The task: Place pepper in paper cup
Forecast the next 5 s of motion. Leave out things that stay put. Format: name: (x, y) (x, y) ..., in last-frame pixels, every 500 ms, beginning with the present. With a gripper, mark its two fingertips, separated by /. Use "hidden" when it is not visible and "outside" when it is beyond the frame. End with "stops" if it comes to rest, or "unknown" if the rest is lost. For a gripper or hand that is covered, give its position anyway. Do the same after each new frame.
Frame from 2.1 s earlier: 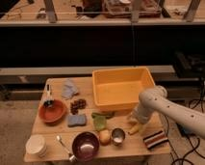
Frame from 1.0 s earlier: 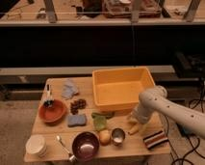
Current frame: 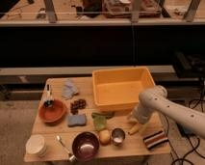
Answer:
green pepper: (103, 116) (103, 116) (103, 116) (103, 116) (103, 116) (103, 116) (103, 116) (103, 116) (101, 118) (100, 116) (96, 113)
yellow plastic bin: (124, 89) (123, 87) (122, 85) (122, 85) stops
robot's right gripper: (139, 130)/(127, 118) (131, 121)/(120, 109) (122, 119)/(110, 109) (116, 124)/(105, 113) (114, 121)/(103, 110) (112, 119)/(102, 108) (112, 120)/(102, 109) (110, 117)/(105, 111) (108, 115)/(105, 113) (107, 112)/(105, 110) (106, 108)/(103, 105)

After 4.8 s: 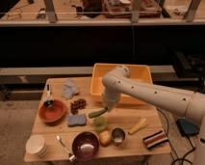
green pepper: (99, 113) (90, 113) (84, 116) (71, 117) (58, 118) (45, 121) (34, 131) (27, 140) (27, 144) (28, 147) (29, 148)
robot's right gripper: (107, 109)/(104, 106) (99, 108)/(96, 105) (90, 110)/(87, 108) (90, 110)/(86, 108) (74, 108)/(69, 106) (54, 112)/(49, 110) (42, 122)/(37, 120) (37, 128)/(32, 127) (37, 133)/(32, 132) (37, 136)/(32, 135) (39, 137)/(34, 136)

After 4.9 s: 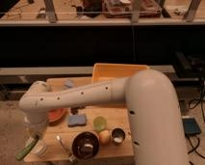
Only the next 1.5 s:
robot's right gripper: (38, 137)/(33, 136) (40, 137)/(35, 135) (48, 137)/(28, 132) (52, 137)/(25, 130)

